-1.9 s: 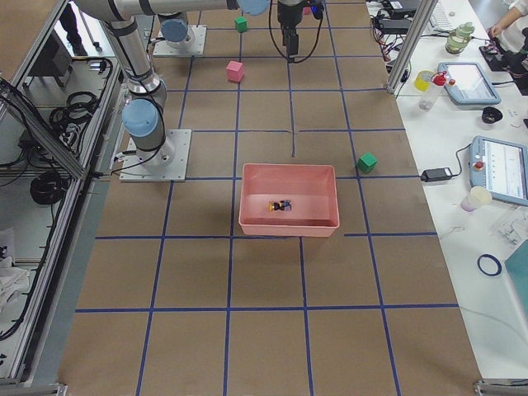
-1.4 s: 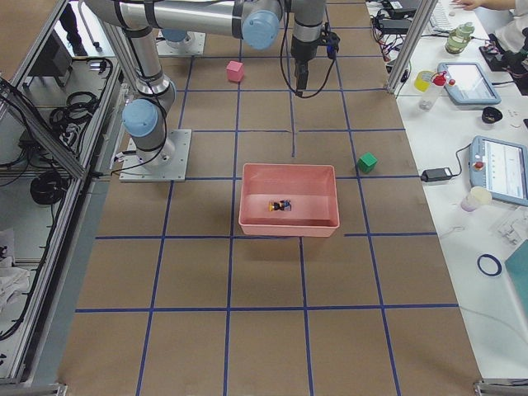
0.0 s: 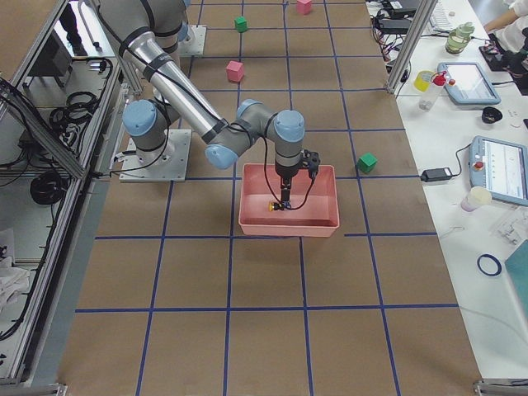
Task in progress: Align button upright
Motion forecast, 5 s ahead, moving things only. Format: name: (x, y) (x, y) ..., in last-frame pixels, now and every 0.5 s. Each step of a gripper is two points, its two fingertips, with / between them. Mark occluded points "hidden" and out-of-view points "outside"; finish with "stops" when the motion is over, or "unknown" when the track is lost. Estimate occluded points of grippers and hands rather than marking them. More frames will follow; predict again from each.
yellow-capped black push button: (280, 205) (280, 205) (280, 205) (280, 205) (280, 205) (280, 205) (280, 205) (280, 204) (280, 202) (283, 198) (287, 179)
robot's right gripper: (287, 179)/(286, 200) (288, 181)/(286, 202) (290, 186)/(290, 206) (288, 187)/(290, 208) (288, 189)/(290, 209) (286, 189)/(289, 210) (286, 190)/(288, 211) (285, 191)/(288, 211) (286, 198)/(286, 206) (289, 197)/(290, 204) (308, 173)/(310, 181)

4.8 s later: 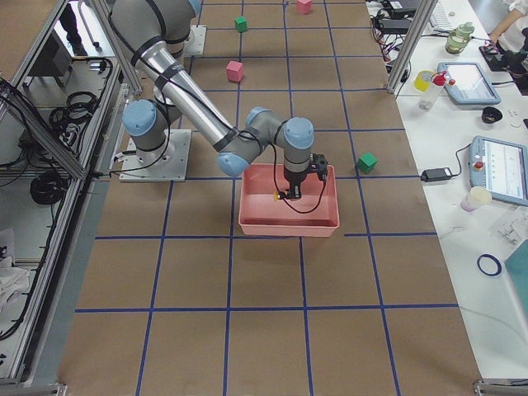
yellow-capped black push button: (285, 195) (291, 147) (297, 99) (298, 77) (294, 79) (291, 81) (289, 83) stops
robot's right gripper: (299, 186)/(300, 194) (321, 134)/(323, 141) (313, 84)/(313, 89) (304, 71)/(305, 76) (300, 75)/(301, 80) (297, 78)/(298, 83) (295, 81)/(296, 86) (292, 83)/(294, 87) (291, 83)/(293, 88) (293, 70)/(296, 83) (297, 57)/(302, 72)

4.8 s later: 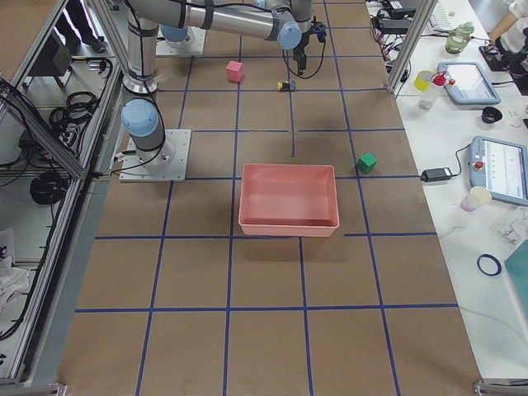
robot's left gripper: outside outside outside/(283, 4) (289, 22)/(289, 31) (293, 46)/(292, 55) (291, 64)/(290, 74) (287, 77)/(287, 86) (282, 83)/(282, 90) (282, 84)/(283, 88) (281, 79)/(285, 82) (281, 80)/(288, 82)
robot's right gripper: (296, 60)/(300, 74) (301, 52)/(305, 67) (303, 49)/(307, 65) (303, 53)/(305, 69) (300, 55)/(303, 71) stops

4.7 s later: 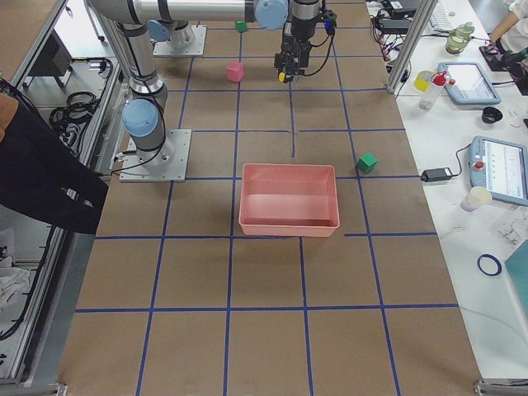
robot's left gripper: (280, 80)/(286, 82) (283, 78)/(291, 79) (287, 75)/(296, 75) (289, 75)/(298, 76) (286, 80)/(294, 80) (283, 81)/(292, 82) (283, 80)/(291, 82) (279, 78)/(294, 80) (284, 67)/(301, 70) (298, 41)/(316, 42) outside/(311, 7)

